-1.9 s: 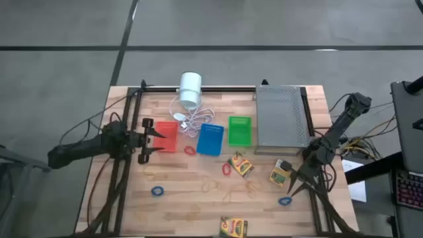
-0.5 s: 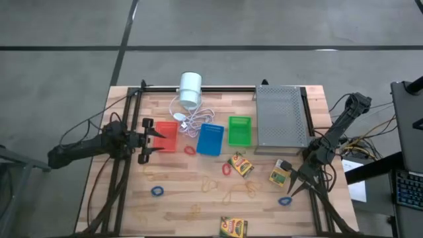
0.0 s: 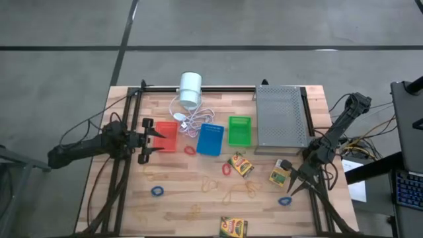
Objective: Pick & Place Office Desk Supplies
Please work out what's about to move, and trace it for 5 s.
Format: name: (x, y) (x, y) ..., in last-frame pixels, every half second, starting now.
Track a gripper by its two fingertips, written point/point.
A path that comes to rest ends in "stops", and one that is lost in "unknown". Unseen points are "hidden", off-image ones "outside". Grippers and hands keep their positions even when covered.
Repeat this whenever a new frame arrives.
robot's right gripper: (291, 196)/(288, 194) (288, 191)/(285, 189) (275, 177)/(273, 174) (262, 175)/(262, 172) (254, 181)/(254, 177) (249, 180)/(250, 173) (256, 184)/(256, 177) (259, 184)/(259, 177) (259, 185)/(259, 178) stops

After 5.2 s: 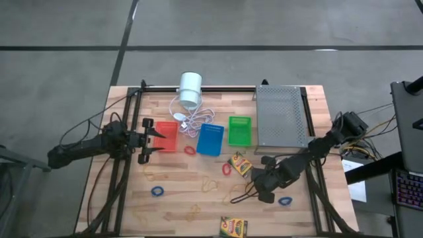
yellow rubber band: (252, 189) (251, 186) (253, 166) (260, 130) (253, 126) (243, 130) (240, 133) stops
robot's right gripper: (258, 181)/(258, 181) (255, 173)/(255, 173) (250, 150)/(250, 150) (258, 116)/(258, 116) (250, 118)/(250, 118) (242, 123)/(242, 123) (243, 131)/(243, 131) (242, 134)/(242, 134) (240, 136)/(240, 136) (240, 138)/(241, 134) (236, 139)/(236, 135)

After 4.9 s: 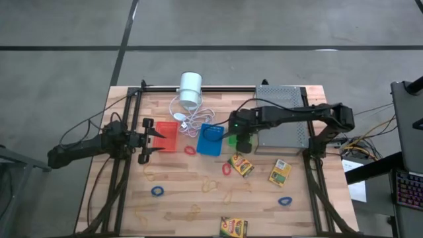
yellow rubber band: (237, 192) (237, 192) (237, 192) (237, 192) (237, 192) (237, 192) (237, 192) (237, 192) (237, 187) (240, 175) (239, 152)
robot's right gripper: (236, 137)/(237, 133) (235, 155)/(234, 150) (242, 175)/(241, 169) (251, 182)/(250, 176) (248, 190)/(247, 184) (249, 191)/(248, 186) (248, 193)/(246, 188) (247, 190)/(247, 190) (246, 188)/(246, 188) (245, 170)/(245, 170) (244, 143)/(244, 143)

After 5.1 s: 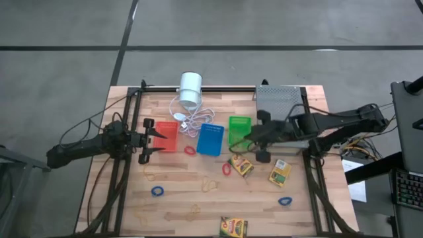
yellow rubber band: (239, 147) (238, 137) stops
robot's right gripper: (245, 138)/(245, 138) (247, 127)/(247, 127) (244, 127)/(244, 127) (241, 131)/(241, 131) (239, 133)/(239, 133) (237, 135)/(238, 131) (224, 137)/(224, 133) (213, 154)/(213, 149) (214, 172)/(214, 167) (208, 183)/(208, 179) (210, 186)/(210, 180)

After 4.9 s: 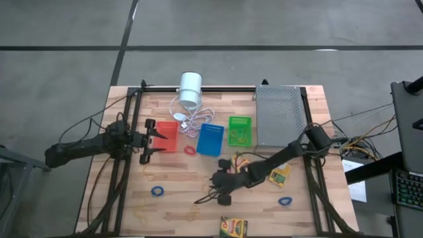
yellow rubber band: (209, 185) (209, 185) (209, 185) (209, 185) (209, 185) (209, 185) (209, 184) (216, 176) (225, 167) (231, 153) (234, 138)
robot's right gripper: (209, 187)/(210, 181) (212, 184)/(212, 178) (215, 184)/(215, 179) (214, 183)/(215, 180) (214, 182)/(214, 182) (210, 178)/(210, 178) (207, 176)/(207, 176) (213, 169)/(213, 169) (225, 155)/(225, 155) (235, 140)/(235, 140) (240, 125)/(240, 125)

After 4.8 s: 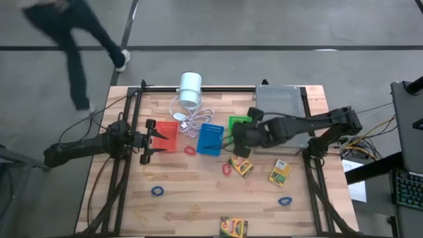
yellow rubber band: (233, 142) (235, 132) hidden hidden hidden hidden hidden (239, 132) (239, 132) hidden (239, 132)
robot's right gripper: (237, 128)/(237, 128) (242, 124)/(242, 124) (244, 133)/(244, 133) (239, 136)/(239, 136) (237, 139)/(237, 139) (235, 139)/(235, 137) (233, 139)/(234, 137) (230, 137)/(232, 134) (222, 131)/(223, 127) (218, 142)/(219, 138) (206, 164)/(205, 161)

